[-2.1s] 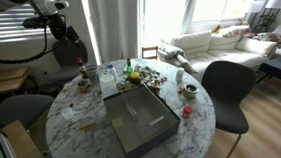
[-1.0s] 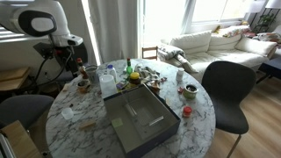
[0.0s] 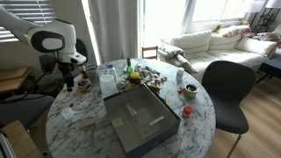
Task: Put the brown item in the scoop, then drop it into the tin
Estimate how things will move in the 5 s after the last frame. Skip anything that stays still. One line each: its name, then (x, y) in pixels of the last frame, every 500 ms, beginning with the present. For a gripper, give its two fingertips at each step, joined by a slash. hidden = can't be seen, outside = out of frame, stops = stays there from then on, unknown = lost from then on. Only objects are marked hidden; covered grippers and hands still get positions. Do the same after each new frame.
small brown item: (71, 105) (71, 105) (71, 105) (71, 105) (71, 105) (71, 105) (72, 104) (72, 101) (65, 101) (59, 107) (61, 109)
gripper: (70, 91)/(66, 83) (68, 100)/(66, 91) (70, 106)/(69, 99) (70, 109)/(70, 102) (71, 108)/(70, 104) (71, 107)/(71, 105) (72, 106)/(72, 104) (73, 102)/(73, 100) (64, 102)/(64, 100) (57, 109)/(58, 107) (64, 110)/(64, 108)

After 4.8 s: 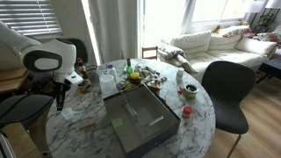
small brown item: (60, 109) (64, 110) (64, 110) (65, 112) hidden hidden hidden hidden hidden hidden hidden
translucent plastic scoop: (68, 113) (68, 113) (68, 113) (68, 113) (68, 113) (68, 113) (68, 113) (68, 113) (67, 114) (65, 115) (64, 109)
gripper: (60, 110)/(60, 108) (65, 111)/(65, 108) (64, 111)/(64, 108) (64, 113)/(65, 108) (68, 114)/(71, 102) (74, 114)/(78, 102) (74, 118)/(78, 109) (74, 119)/(76, 113) (74, 117)/(76, 113) (75, 116)/(76, 114) (74, 112)/(75, 110)

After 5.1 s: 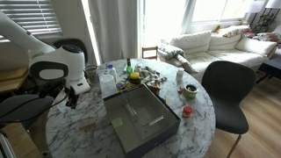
translucent plastic scoop: (64, 106) (66, 88) (68, 78) (70, 75) (72, 76) (75, 76) (77, 77) (78, 80) stops
gripper: (74, 108)/(75, 106) (76, 88)/(76, 86) (78, 74)/(78, 73) (78, 75)/(78, 73) (82, 72)/(81, 70) (84, 73)/(83, 72) (84, 71)/(82, 70) (86, 68)/(84, 67) stops

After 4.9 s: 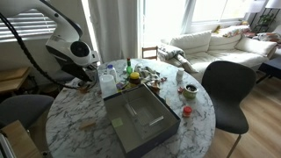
gripper: (85, 67)/(83, 66) (85, 66)/(83, 65) (84, 65)/(82, 64) (81, 65)/(79, 64) (81, 63)/(79, 63) (81, 63)/(78, 62) (79, 63)/(77, 62) (78, 62)/(76, 62) (78, 62)/(75, 62) (81, 61)/(78, 61) (84, 60)/(82, 59)

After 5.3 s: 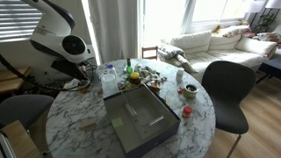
translucent plastic scoop: (74, 83) (66, 81) (59, 78) (70, 88) (66, 99) (56, 107) (58, 109) (63, 110) (67, 111) stops
gripper: (77, 62)/(75, 61) (70, 71)/(68, 69) (69, 73)/(67, 72) (79, 83)/(77, 82) (79, 96)/(78, 95) (67, 106)/(68, 104) (67, 111)/(68, 109) (73, 109)/(74, 107) (77, 110)/(78, 109) (78, 112)/(79, 109) (79, 105)/(80, 97)

